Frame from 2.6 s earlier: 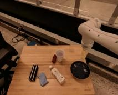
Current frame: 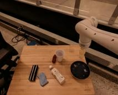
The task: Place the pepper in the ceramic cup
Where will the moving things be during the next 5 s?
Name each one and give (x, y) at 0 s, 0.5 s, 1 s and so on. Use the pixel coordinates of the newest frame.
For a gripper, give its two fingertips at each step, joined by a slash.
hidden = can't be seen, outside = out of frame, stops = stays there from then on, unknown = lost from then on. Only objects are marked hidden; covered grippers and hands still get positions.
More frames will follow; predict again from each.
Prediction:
robot's right gripper: (82, 58)/(87, 47) (80, 58)/(85, 46) (76, 57)/(81, 46) (74, 57)/(78, 46) (63, 57)/(67, 45) (54, 56)/(60, 45) (53, 57)/(59, 46) (52, 58)/(58, 47) (50, 58)/(57, 48) (49, 58)/(56, 49) (48, 59)/(55, 50)

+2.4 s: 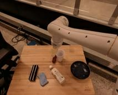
robot's right gripper: (55, 56)/(60, 45) (54, 57)/(60, 46) (52, 58)/(58, 47) (50, 58)/(57, 48) (50, 58)/(56, 48) (49, 58)/(55, 49) (48, 59)/(55, 51) (47, 59)/(53, 50) (46, 59)/(51, 50) (46, 60)/(52, 51) (46, 61)/(52, 52)

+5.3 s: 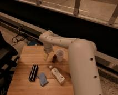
dark red pepper: (54, 59) (54, 58) (55, 57) (55, 56) (55, 55) (55, 54) (55, 54) (55, 53) (56, 52) (56, 51) (57, 50)
robot's right gripper: (46, 60)/(52, 52) (48, 61)/(55, 54) (50, 61)/(58, 55) (51, 62)/(59, 56) (53, 60)/(56, 58) (53, 59)/(56, 57) (53, 56)/(54, 55) (53, 54)/(54, 53) (53, 52)/(55, 51) (54, 51)/(55, 50) (55, 50)/(57, 49)

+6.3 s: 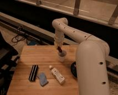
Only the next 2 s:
dark red pepper: (59, 49) (61, 49) (63, 48) (62, 50) (62, 52)
robot's right gripper: (58, 49)/(60, 49) (59, 47)/(60, 47) (60, 48)/(64, 47) (57, 50)/(66, 47) (56, 51)/(65, 48)

